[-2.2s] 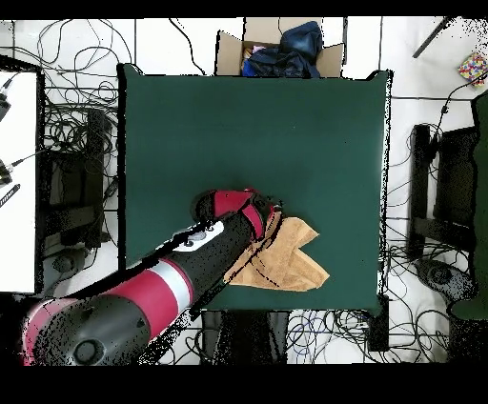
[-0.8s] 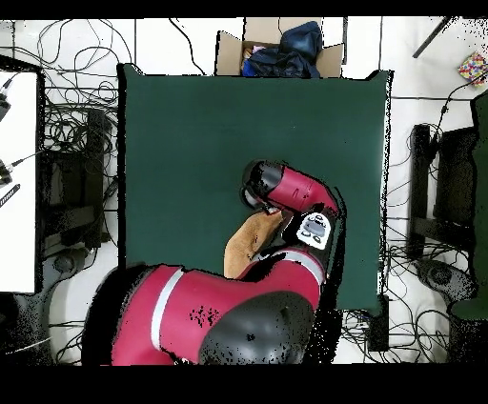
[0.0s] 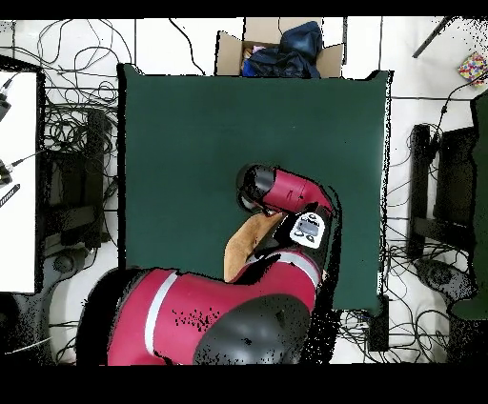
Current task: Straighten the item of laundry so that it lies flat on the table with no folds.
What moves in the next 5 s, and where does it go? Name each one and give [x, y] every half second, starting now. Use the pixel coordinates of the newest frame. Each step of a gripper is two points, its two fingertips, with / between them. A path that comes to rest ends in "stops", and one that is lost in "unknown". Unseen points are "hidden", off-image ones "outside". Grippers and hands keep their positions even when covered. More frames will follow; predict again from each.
gripper: [268, 205]/[270, 208] [266, 205]/[269, 209] [265, 205]/[268, 209] [264, 205]/[273, 214] [261, 206]/[269, 214] [258, 207]/[267, 215] [250, 208]/[259, 216] [257, 211]/[267, 217] [264, 200]/[274, 207] stops

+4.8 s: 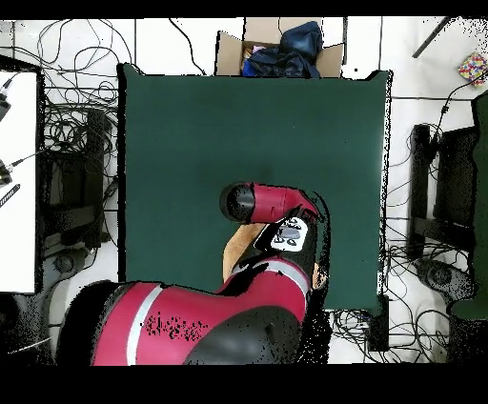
gripper: [265, 199]/[274, 206] [262, 201]/[271, 208] [248, 201]/[258, 208] [246, 201]/[255, 208] [248, 200]/[257, 207] [248, 200]/[258, 208] [249, 198]/[259, 206] [249, 191]/[259, 199] [253, 193]/[263, 201] [254, 201]/[264, 209] [257, 205]/[261, 208]

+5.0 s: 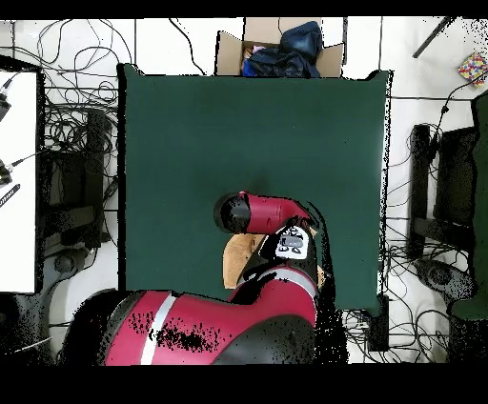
gripper: [257, 205]/[262, 209] [262, 207]/[262, 207] [271, 208]/[271, 208] [274, 213]/[274, 213] [274, 221]/[274, 221] [274, 231]/[274, 231] stops

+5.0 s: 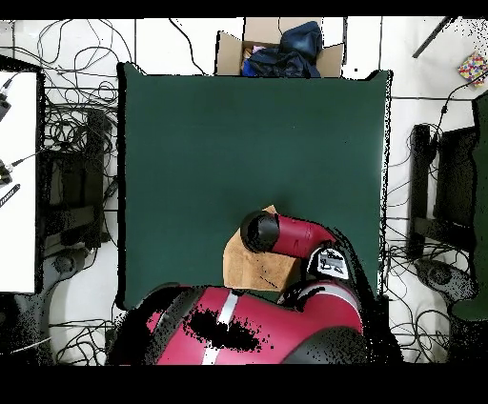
orange towel: [272, 253] [272, 253] [272, 253] [272, 253] [272, 253] [272, 253] [271, 251] [265, 244] [258, 238] [251, 231] [245, 225]
gripper: [273, 231]/[273, 231] [272, 230]/[272, 230] [272, 230]/[272, 230] [272, 230]/[272, 230] [272, 230]/[272, 230] [271, 230]/[271, 230] [262, 223]/[262, 223] [247, 209]/[247, 209] [240, 202]/[240, 202] [232, 194]/[232, 194] [221, 185]/[221, 185]

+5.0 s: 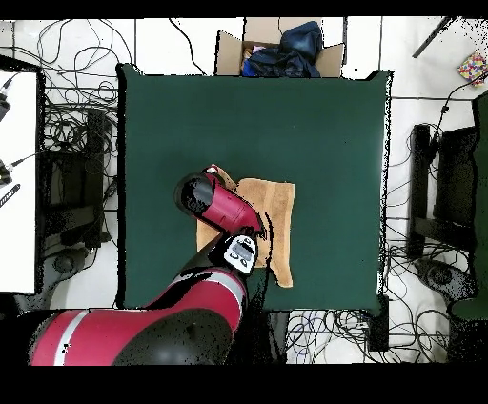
orange towel: [244, 224] [244, 224] [239, 218] [233, 212] [230, 210] stops
gripper: [221, 185]/[221, 185] [221, 184]/[221, 184] [214, 175]/[214, 175] [201, 170]/[201, 170] [197, 169]/[197, 169] [196, 168]/[196, 168] [193, 168]/[193, 168] [193, 168]/[193, 168] [189, 172]/[189, 172] [189, 173]/[189, 173] [190, 177]/[190, 177]

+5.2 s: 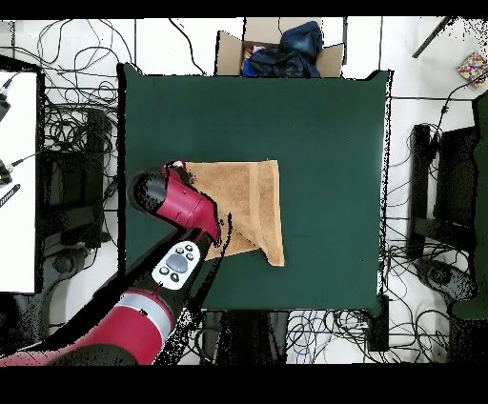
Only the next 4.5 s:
gripper: [193, 178]/[193, 178] [220, 182]/[220, 182] [257, 189]/[257, 189] [271, 200]/[271, 200] [271, 198]/[271, 198] stops

